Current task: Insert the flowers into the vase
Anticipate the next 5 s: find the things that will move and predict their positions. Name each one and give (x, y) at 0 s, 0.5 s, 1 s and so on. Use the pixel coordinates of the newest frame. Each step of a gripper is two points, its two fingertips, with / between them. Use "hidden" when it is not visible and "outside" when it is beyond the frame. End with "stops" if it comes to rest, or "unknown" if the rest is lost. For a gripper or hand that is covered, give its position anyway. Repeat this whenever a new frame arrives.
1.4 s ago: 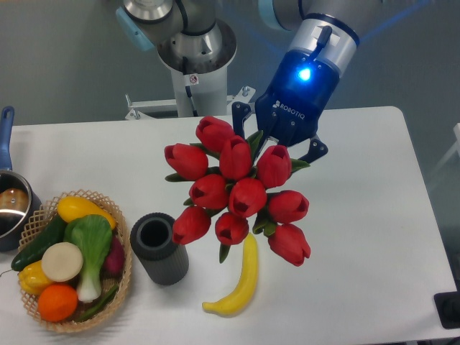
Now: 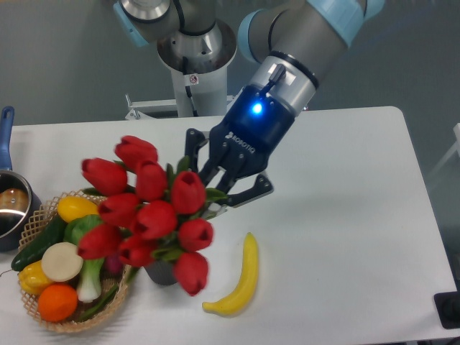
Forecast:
red tulip bouquet: (149, 211) (107, 179) (106, 163) (112, 179) (116, 188) (118, 197) (121, 205) (124, 213) (124, 222) (125, 230) (131, 233)
gripper: (197, 226)/(183, 215) (146, 206)/(136, 193) (136, 202)/(128, 189) (136, 216)/(129, 203) (139, 222)/(132, 209) (138, 229)/(131, 216) (140, 231)/(133, 218) (143, 236)/(136, 223) (148, 241)/(140, 228) (150, 246)/(143, 233) (153, 249)/(143, 232)

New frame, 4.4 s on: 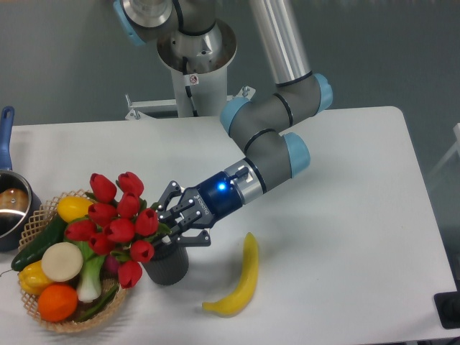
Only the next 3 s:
red tulip bouquet: (124, 229) (129, 234) (138, 231) (144, 230) stops
gripper: (150, 245)/(143, 232) (153, 249)/(144, 233) (161, 254)/(143, 222) (174, 251)/(151, 214) (195, 243)/(171, 210) (272, 188)/(234, 170) (293, 153)/(258, 138)

